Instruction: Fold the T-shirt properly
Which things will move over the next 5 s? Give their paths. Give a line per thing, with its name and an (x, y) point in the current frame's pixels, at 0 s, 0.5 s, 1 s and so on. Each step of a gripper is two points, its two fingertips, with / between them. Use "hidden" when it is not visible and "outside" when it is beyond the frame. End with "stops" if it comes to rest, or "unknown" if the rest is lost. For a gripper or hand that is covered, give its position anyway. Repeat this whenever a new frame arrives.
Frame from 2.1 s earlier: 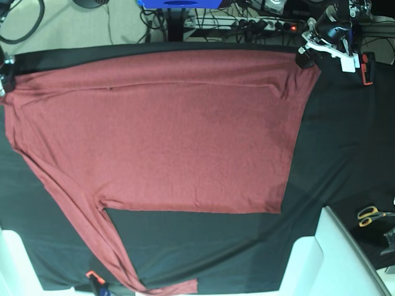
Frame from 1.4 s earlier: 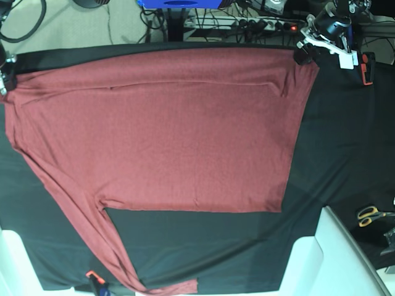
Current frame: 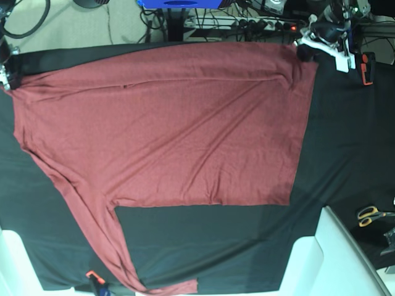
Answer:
red long-sleeved T-shirt: (163, 134) (163, 134) (163, 134) (163, 134) (163, 134) (163, 134) (163, 134) (162, 134) (160, 133) (158, 132) (149, 131)
robot's left gripper: (307, 58)/(304, 60) (313, 59)/(295, 66) (337, 47)/(318, 59) (382, 52)/(367, 69) (384, 48)/(384, 48) (385, 49)/(385, 49) (385, 49)/(385, 49) (385, 49)/(385, 49) (385, 49)/(385, 49) (385, 49)/(385, 49) (375, 51)/(375, 51)
robot's right gripper: (11, 90)/(10, 82) (3, 83)/(2, 76) outside outside (5, 87)/(6, 69) (14, 99)/(14, 82) (19, 82)/(19, 81) (12, 82)/(12, 81) (12, 73)/(12, 71) (6, 71)/(6, 70) outside

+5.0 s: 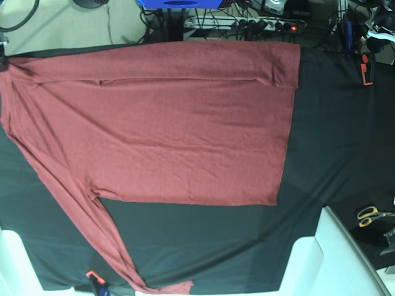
robot's left gripper: (375, 51)/(375, 51) (376, 55)/(375, 55) (357, 92)/(357, 92) (359, 106)/(358, 106) (358, 106)/(357, 106) (357, 109)/(357, 109) (358, 108)/(357, 108) (355, 111)/(355, 111) (310, 180)/(281, 181) (289, 185)/(262, 195) (269, 181)/(258, 184)
robot's right gripper: outside outside outside (20, 158)/(3, 151) (18, 162)/outside (32, 175)/(14, 169) (40, 173)/(21, 168) (33, 171)/(33, 171) (33, 171)/(32, 171) (26, 167)/(26, 167) (28, 167)/(27, 167)

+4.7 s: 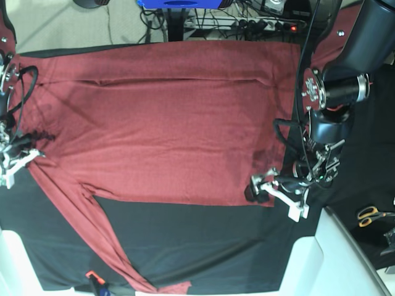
red long-sleeved T-shirt: (147, 131) (147, 128) (147, 126) (147, 123) (147, 120) stops
robot's left gripper: (277, 186)/(249, 193) (269, 178)/(269, 178) (282, 176)/(281, 176) (291, 182)/(290, 182) (289, 172)/(288, 172) (283, 154)/(283, 154) (283, 154)/(282, 154) (282, 154)/(282, 154) (282, 155)/(282, 155) (282, 155)/(282, 155) (285, 180)/(284, 180)
robot's right gripper: (27, 167)/(26, 167) (29, 168)/(28, 168) (26, 174)/(26, 174) (17, 174)/(17, 174) (17, 173)/(16, 173) (19, 159)/(18, 159) (24, 168)/(8, 166) (40, 171)/(25, 169) (36, 167)/(35, 167) (28, 181)/(27, 181) (21, 192)/(21, 192)

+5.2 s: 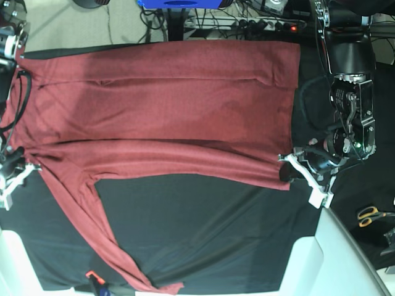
red long-sleeved T-shirt: (148, 119) (147, 118) (147, 118) (147, 118) (147, 118) (148, 120) (146, 119) (143, 114) (141, 109) (139, 104) (139, 103)
robot's left gripper: (284, 180)/(284, 180) (279, 175)/(278, 175) (279, 172)/(278, 172) (279, 172)/(278, 172) (281, 174)/(281, 174) (283, 182)/(282, 182) (280, 175)/(280, 175) (278, 157)/(278, 157) (277, 146)/(276, 145) (276, 140)/(276, 140) (279, 133)/(279, 133)
robot's right gripper: (22, 188)/(22, 188) (40, 176)/(22, 173) (53, 170)/(35, 170) (42, 175)/(41, 175) (37, 179)/(36, 179) (32, 177)/(31, 177) (22, 166)/(21, 166) (24, 149)/(23, 149) (15, 143)/(14, 142) (17, 139)/(16, 139) (18, 132)/(17, 132)

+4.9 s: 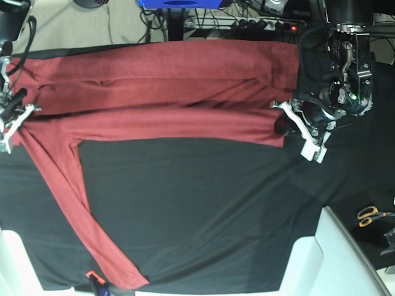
red long-sleeved T-shirt: (139, 103) (137, 102) (136, 99) (134, 97) (133, 95) stops
robot's left gripper: (279, 133)/(279, 133) (279, 128)/(278, 128) (277, 124)/(277, 124) (276, 116)/(275, 116) (275, 110)/(275, 110) (276, 102)/(276, 102) (276, 96)/(275, 96) (274, 87)/(274, 86) (275, 87)/(275, 87) (314, 108)/(286, 103) (342, 104)/(315, 101)
robot's right gripper: (18, 130)/(17, 130) (15, 128)/(14, 128) (13, 124)/(13, 124) (6, 115)/(5, 115) (11, 114)/(10, 114) (18, 108)/(17, 108) (18, 108)/(17, 108) (18, 108)/(17, 108) (22, 108)/(16, 107) (23, 124)/outside (42, 182)/(17, 182)

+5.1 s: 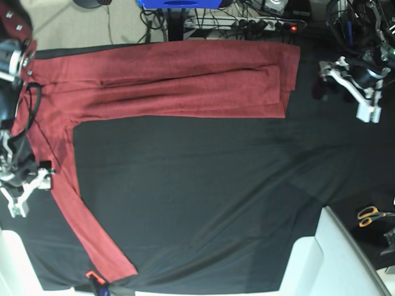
robot's left gripper: (345, 101)/(318, 98) (345, 91)/(337, 90) (338, 88)/(338, 88) (337, 88)/(337, 88) stops
robot's right gripper: (50, 189)/(25, 190) (48, 184)/(25, 180) (56, 180)/(41, 178) (40, 179)/(39, 179) (57, 153)/(56, 153) (71, 128)/(70, 128) (82, 111)/(81, 111) (91, 101)/(87, 101) (85, 156)/(63, 159) (84, 190)/(67, 188) (83, 182)/(67, 180)

